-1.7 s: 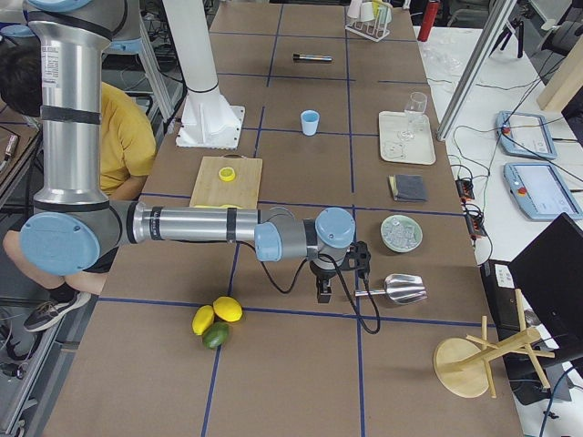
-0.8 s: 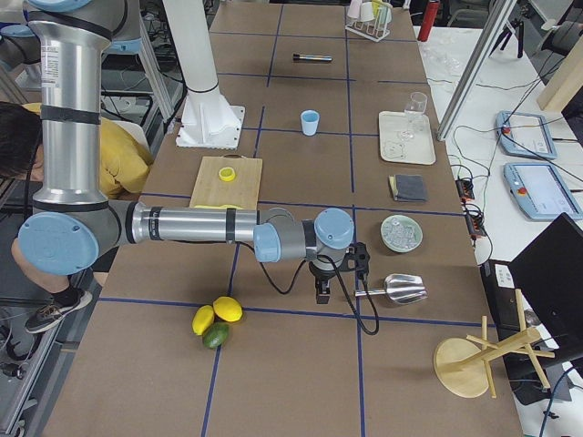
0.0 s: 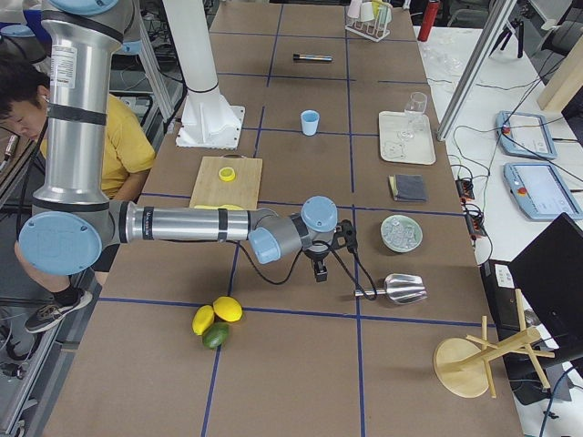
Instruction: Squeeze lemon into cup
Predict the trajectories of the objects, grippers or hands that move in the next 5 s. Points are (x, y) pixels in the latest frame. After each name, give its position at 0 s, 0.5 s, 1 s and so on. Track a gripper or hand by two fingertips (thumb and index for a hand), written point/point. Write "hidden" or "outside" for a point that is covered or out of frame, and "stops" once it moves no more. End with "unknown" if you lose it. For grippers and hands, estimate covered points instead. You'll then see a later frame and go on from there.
hand on the left: outside outside outside outside (47, 206)/(42, 209) (46, 207)/(40, 210) (42, 208)/(36, 212) (39, 210)/(33, 214) (40, 214)/(34, 218) (43, 219)/(37, 223) (45, 224)/(40, 228)
hand on the right: outside outside outside outside (43, 208)/(33, 212) (43, 208)/(34, 213) (43, 210)/(36, 216) (44, 211)/(38, 218) (46, 214)/(40, 222) (49, 218)/(43, 226) (52, 222)/(45, 230)
robot's right gripper: (311, 249)/(318, 276) (291, 208)/(295, 232) (256, 163)/(257, 185) (240, 143)/(239, 161) (235, 150)/(234, 166) (230, 157)/(228, 173) (228, 163)/(226, 178) (227, 166)/(225, 180) (227, 168)/(225, 180) (227, 168)/(226, 178) (228, 164)/(227, 170)

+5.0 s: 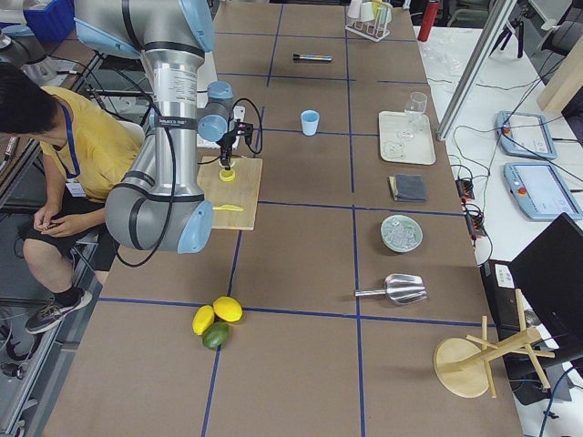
lemon slice: (229, 165) (250, 146) (272, 128) (292, 112) (305, 106) hidden hidden hidden hidden hidden hidden
hand on the right: (52, 222)/(46, 230) (56, 222)/(48, 232) (59, 222)/(51, 234) (63, 222)/(55, 234) (67, 223)/(61, 232) (67, 224)/(61, 231) (62, 225)/(57, 231) (57, 226)/(52, 231) (55, 225)/(50, 231) (55, 220)/(51, 230) (58, 221)/(53, 232)
robot's left gripper: outside outside outside outside outside outside outside outside (330, 22)/(327, 28) (328, 38)/(326, 46) (324, 50)/(323, 58)
robot's right gripper: (229, 163)/(228, 170) (237, 152)/(235, 159) (267, 126)/(265, 133) (299, 105)/(297, 112) (311, 103)/(308, 110) (312, 106)/(309, 115) (312, 107)/(308, 118) (312, 102)/(307, 117) (314, 106)/(309, 125) (313, 117)/(308, 136) (312, 119)/(307, 138)

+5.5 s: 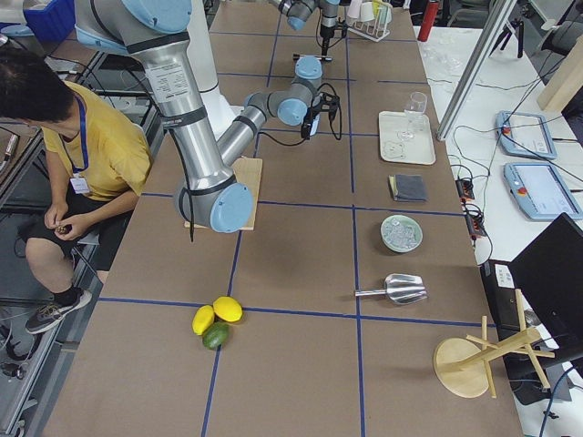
metal muddler with black tip: (312, 58) (312, 58) (317, 55) (323, 52) (330, 50) (328, 62) (325, 72) (322, 79) (322, 88) (320, 94) (318, 99)
hand on the left: (57, 222)/(52, 228) (63, 222)/(57, 228) (70, 224)/(65, 231) (80, 228)/(76, 234) (89, 231)/(86, 238) outside outside outside outside outside outside
hand on the right: (61, 223)/(56, 233) (66, 225)/(61, 234) (74, 227)/(70, 236) (84, 230)/(81, 239) (94, 232)/(91, 241) outside outside outside outside outside outside
robot's left gripper: (324, 54)/(323, 60) (323, 57)/(322, 61) (325, 55)/(324, 58) (338, 46)/(336, 48) (344, 47)/(341, 50) (346, 52)/(344, 54) (338, 63)/(336, 64) (337, 67)/(334, 69) (333, 76)/(330, 78) (330, 78)/(327, 81) (326, 85)/(323, 88)
robot's right gripper: (312, 119)/(307, 138) (312, 119)/(307, 138) (312, 118)/(306, 137) (310, 118)/(305, 137) (316, 128)/(309, 149) (320, 145)/(314, 168) (321, 166)/(316, 191) (321, 172)/(317, 197) stops

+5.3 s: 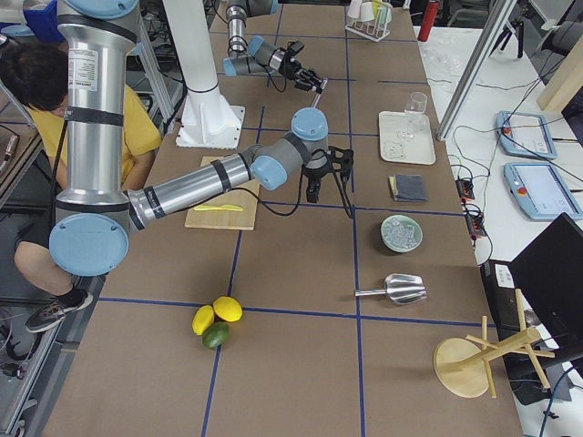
metal muddler with black tip: (316, 102) (315, 106) (316, 101) (319, 91) (321, 81) (322, 76) (320, 71) (313, 59) (306, 46) (306, 44) (310, 48)
robot's left gripper: (325, 90)/(322, 93) (324, 93)/(321, 97) (322, 95)/(319, 98) (322, 92)/(319, 95) (328, 73)/(325, 77) (334, 63)/(330, 67) (335, 64)/(331, 67) (330, 53)/(326, 55) (316, 44)/(315, 46) (315, 44)/(314, 47) (321, 50)/(320, 53)
robot's right gripper: (320, 174)/(315, 199) (320, 173)/(315, 198) (320, 173)/(315, 198) (320, 173)/(315, 198) (319, 171)/(314, 196) (318, 169)/(313, 195) (318, 169)/(313, 194) (318, 170)/(312, 195) (315, 178)/(309, 203) (314, 184)/(307, 209) (314, 185)/(307, 210)

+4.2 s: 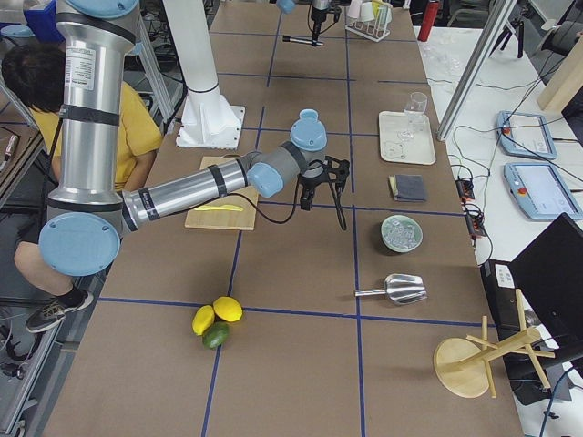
metal muddler with black tip: (303, 41) (308, 45) (311, 50) (313, 53) stops
robot's left gripper: (314, 43)/(313, 46) (316, 46)/(316, 49) (322, 51)/(321, 54) (324, 54)/(323, 57) (325, 55)/(324, 58) (325, 56)/(324, 59) (325, 55)/(324, 59) (329, 48)/(327, 56) (344, 9)/(340, 18) outside outside
robot's right gripper: (314, 181)/(308, 206) (314, 185)/(307, 210) (314, 185)/(307, 210) (313, 186)/(307, 210) (313, 185)/(307, 210) (313, 185)/(307, 210) (314, 185)/(307, 210) (313, 185)/(307, 209) (306, 202)/(302, 228) (297, 243)/(299, 272) (290, 257)/(294, 287)

